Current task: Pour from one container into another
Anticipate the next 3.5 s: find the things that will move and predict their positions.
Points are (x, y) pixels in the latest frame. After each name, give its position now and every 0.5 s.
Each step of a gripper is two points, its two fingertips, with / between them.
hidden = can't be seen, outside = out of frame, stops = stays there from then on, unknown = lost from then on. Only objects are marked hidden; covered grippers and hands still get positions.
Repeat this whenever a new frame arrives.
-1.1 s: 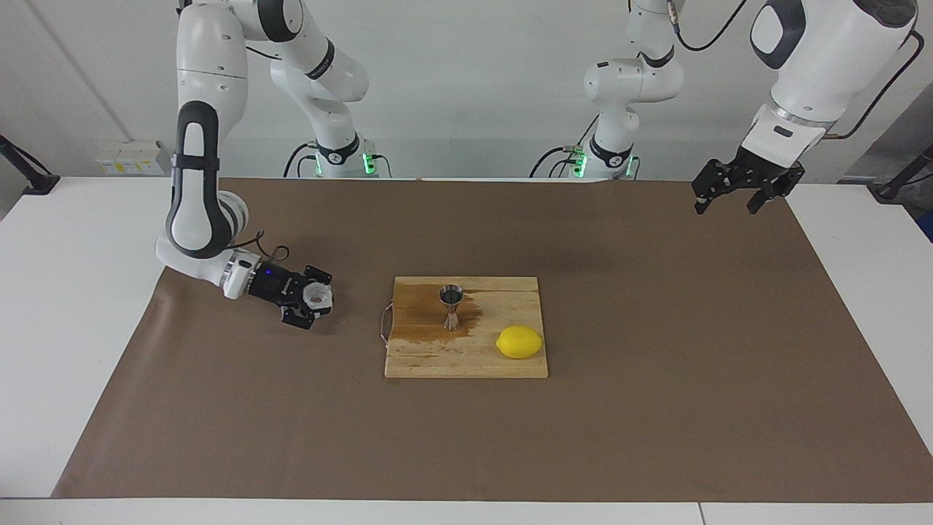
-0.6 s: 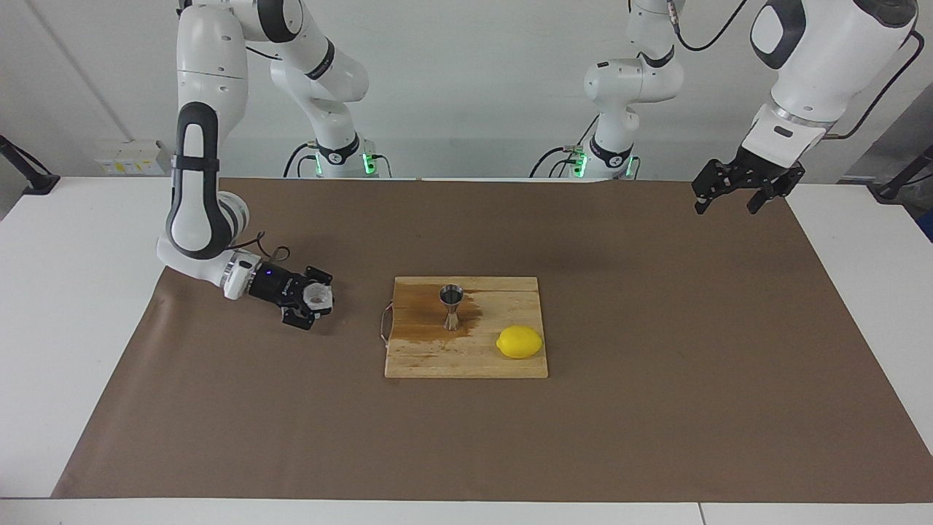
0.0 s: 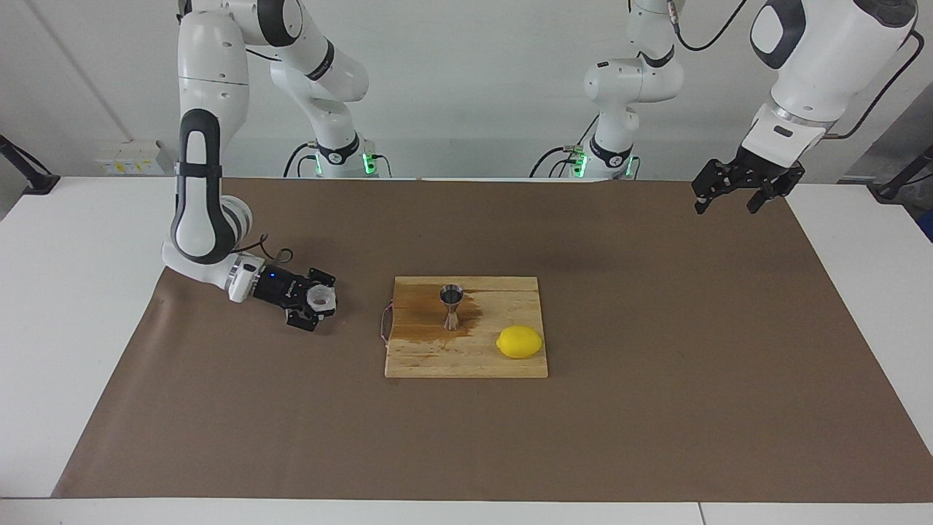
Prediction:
robot's right gripper: (341, 316)/(344, 308) (343, 319)/(346, 311) (331, 328)/(341, 304) (302, 329)/(316, 297) (261, 320)/(275, 287) (212, 287)/(236, 251) (224, 289)/(257, 257) (244, 276)/(289, 260)

